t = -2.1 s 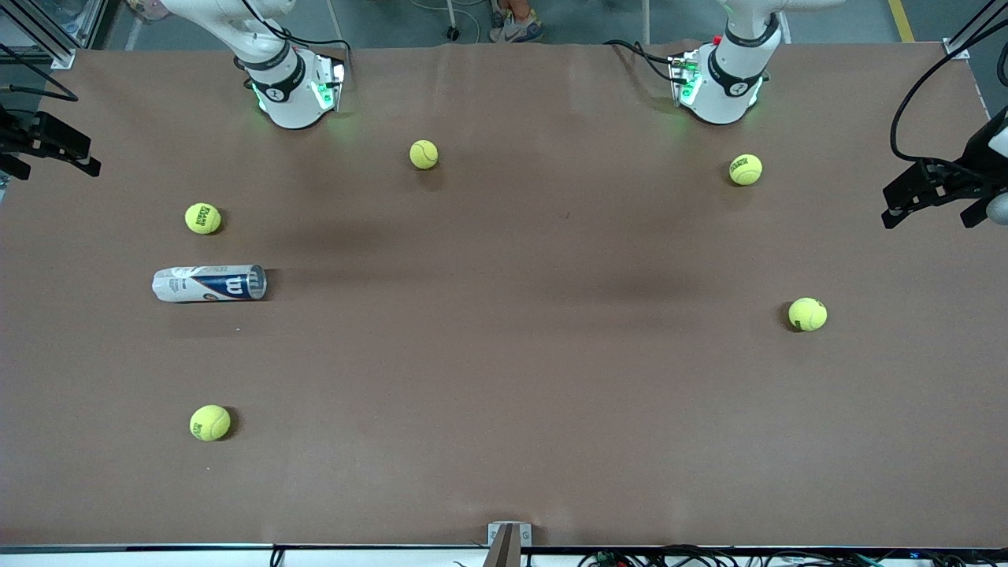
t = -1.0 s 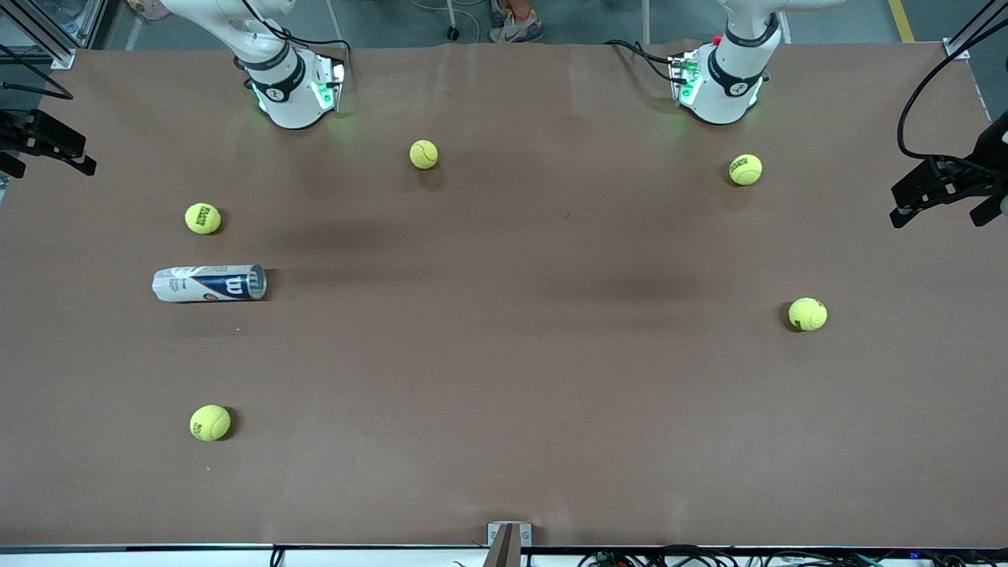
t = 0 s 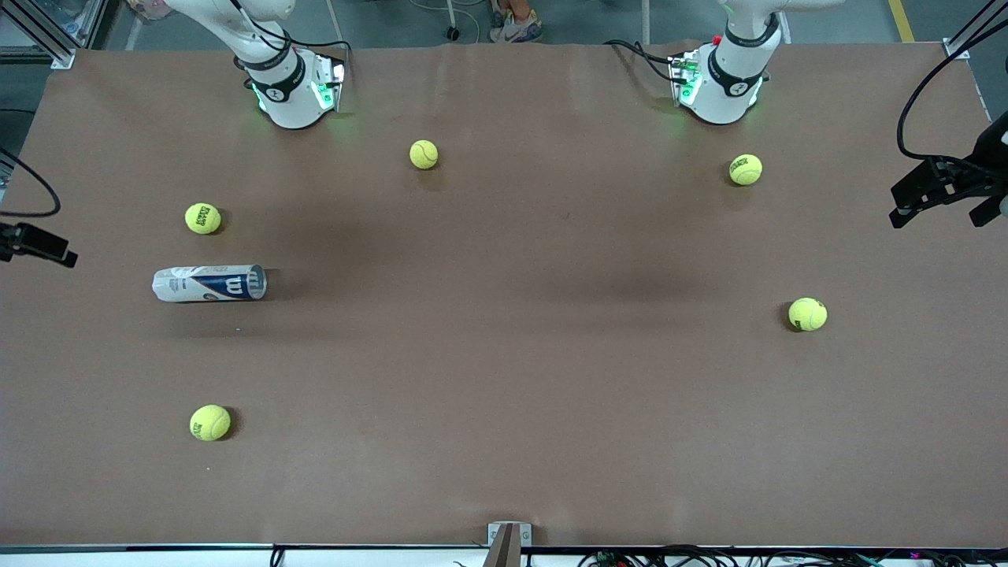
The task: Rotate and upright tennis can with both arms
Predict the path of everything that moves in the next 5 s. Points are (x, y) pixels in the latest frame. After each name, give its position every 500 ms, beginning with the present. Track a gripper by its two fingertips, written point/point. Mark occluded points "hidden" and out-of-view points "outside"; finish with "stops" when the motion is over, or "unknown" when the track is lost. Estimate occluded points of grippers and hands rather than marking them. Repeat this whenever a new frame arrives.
white and blue tennis can: (209, 283) (209, 283) (209, 283) (209, 283) (209, 283) (210, 283) (212, 281) (220, 271) (285, 268) (368, 271) (441, 277)
robot's right gripper: (12, 256)/(71, 262) (19, 244)/(53, 280) (103, 245)/(105, 294) (182, 258)/(178, 301) (200, 261)/(199, 302) (202, 264)/(202, 302) (208, 269)/(209, 294) (202, 261)/(207, 287) (269, 254)/(272, 285) (368, 265)/(368, 296) (468, 279)/(468, 308)

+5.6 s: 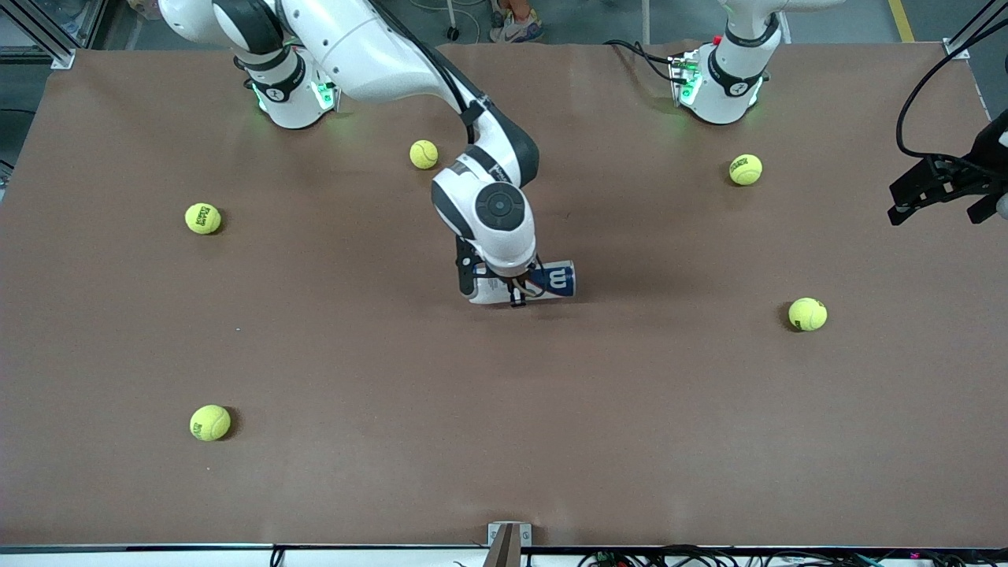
white and blue tennis can: (523, 283) (536, 286) (543, 288) stops
robot's left gripper: (895, 220)/(968, 218) (895, 220)/(968, 218) (895, 220)/(969, 218) (894, 220)/(968, 218) (874, 210)/(946, 210) (781, 210)/(845, 216) (698, 228)/(744, 235) (652, 258)/(680, 257) (628, 264)/(640, 263) (599, 279)/(605, 280) (577, 294)/(582, 294)
robot's right gripper: (515, 273)/(518, 298) (534, 275)/(539, 300) (535, 273)/(540, 306) (531, 269)/(537, 307) (533, 268)/(539, 307) (531, 268)/(537, 308) (453, 278)/(468, 324) (267, 285)/(299, 327) (96, 283)/(139, 311) (19, 281)/(74, 294) (3, 289)/(62, 300)

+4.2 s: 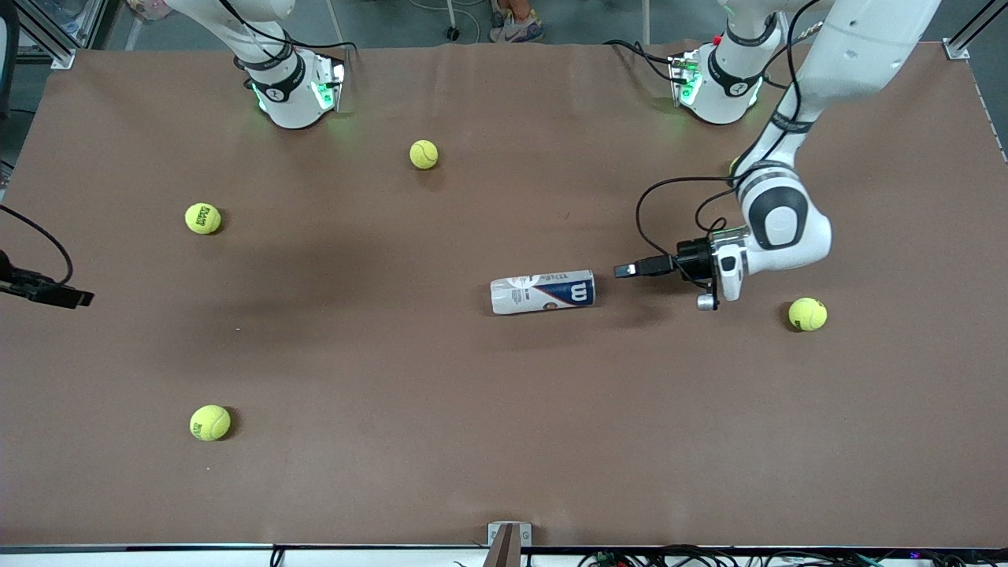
white and blue tennis can: (543, 293) (543, 293) (541, 296) (542, 300) (569, 289) (576, 281) (563, 266) (543, 254) stops
robot's left gripper: (616, 273)/(623, 273) (588, 287)/(594, 288) (574, 295)/(577, 296) (577, 307)/(577, 307) (597, 297)/(598, 296) (598, 290)/(600, 290) (565, 267)/(568, 266) (530, 254)/(532, 253) (510, 254)/(513, 253) (498, 261)/(525, 251) (511, 254)/(562, 235)
robot's right gripper: (40, 280)/(89, 299) (7, 285)/(65, 297) outside/(61, 299) (16, 253)/(80, 260) (37, 241)/(98, 246) (33, 217)/(95, 222) (17, 181)/(81, 186) (26, 176)/(90, 180) stops

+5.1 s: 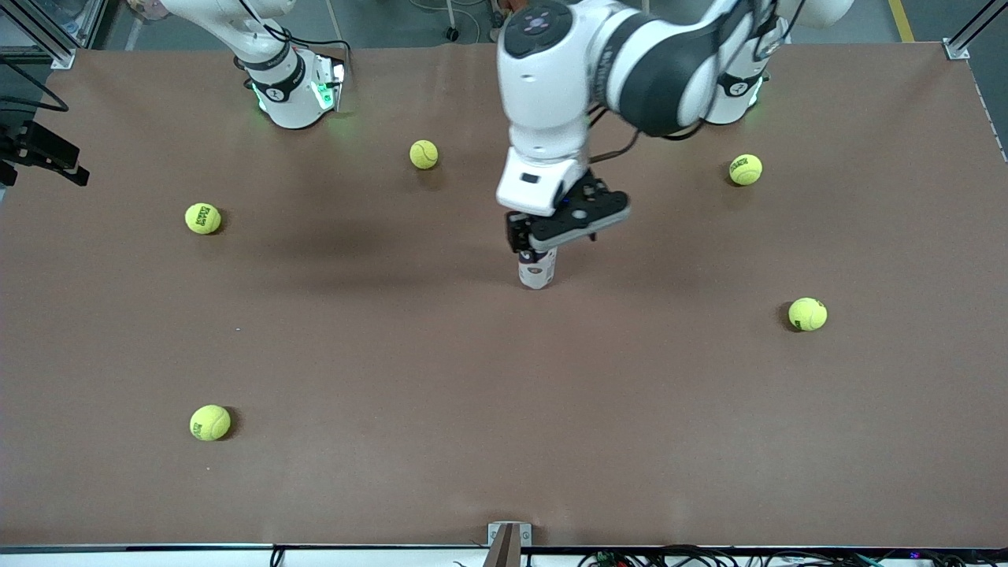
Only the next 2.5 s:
robot's left gripper: (537, 258)/(590, 238) (677, 291)/(734, 267) (771, 287)/(835, 268) (855, 257)/(926, 251) (863, 250)/(931, 246) (877, 242)/(946, 241)

